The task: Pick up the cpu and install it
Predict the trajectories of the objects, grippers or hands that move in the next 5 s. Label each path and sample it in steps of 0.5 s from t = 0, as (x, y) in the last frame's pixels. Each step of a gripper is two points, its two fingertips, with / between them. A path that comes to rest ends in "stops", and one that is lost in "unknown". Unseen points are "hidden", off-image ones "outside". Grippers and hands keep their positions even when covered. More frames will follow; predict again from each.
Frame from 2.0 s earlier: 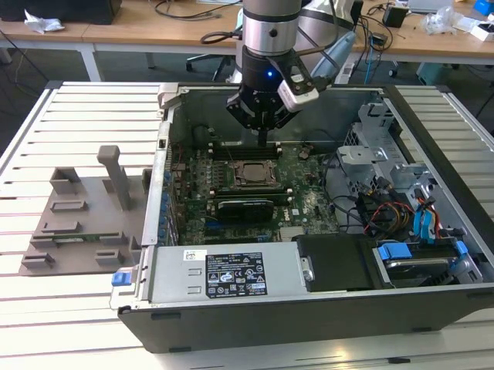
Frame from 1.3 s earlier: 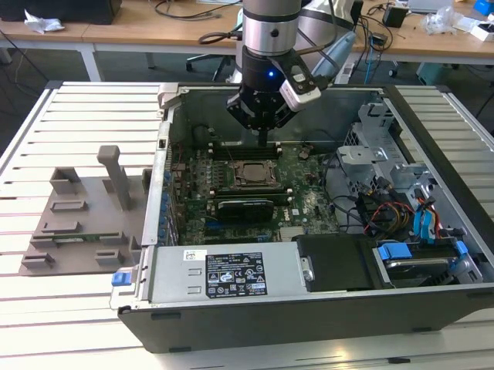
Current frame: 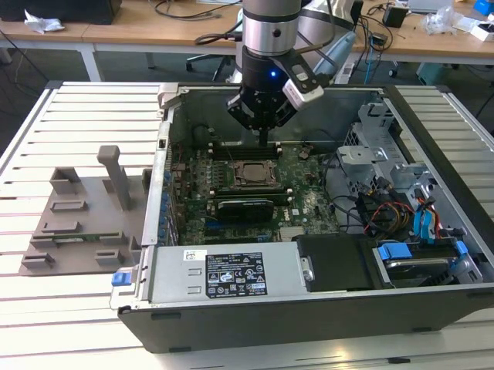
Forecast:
gripper: (262, 145)/(262, 145) (262, 145)/(262, 145) (262, 145)/(262, 145) (262, 144)/(262, 145) (257, 145)/(256, 145) (256, 145)/(256, 145) (247, 145)/(247, 145) (230, 145)/(230, 145) (220, 141)/(220, 141) stops

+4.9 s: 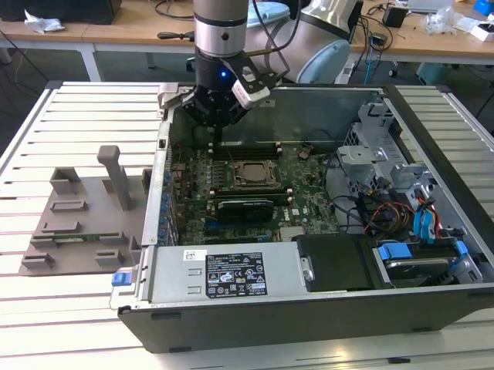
metal CPU socket lever: (228, 151) (230, 151) (232, 150) (235, 150) (237, 150) (240, 150) (247, 153) stops
gripper: (218, 141)/(217, 141) (221, 141)/(220, 141) (224, 141)/(224, 141) (228, 141)/(228, 141) (231, 141)/(231, 141) (235, 141)/(235, 141) (237, 141)/(237, 141) stops

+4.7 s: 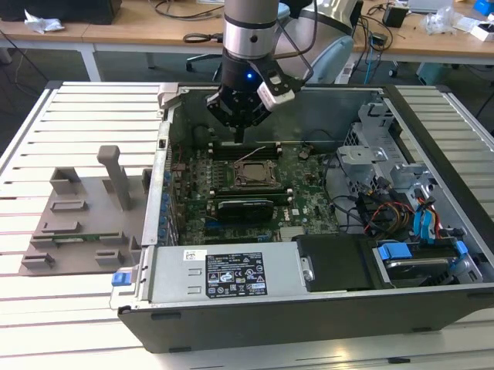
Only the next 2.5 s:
gripper: (239, 142)/(238, 142) (239, 144)/(238, 144) (239, 148)/(238, 148) (240, 151)/(239, 151) stops

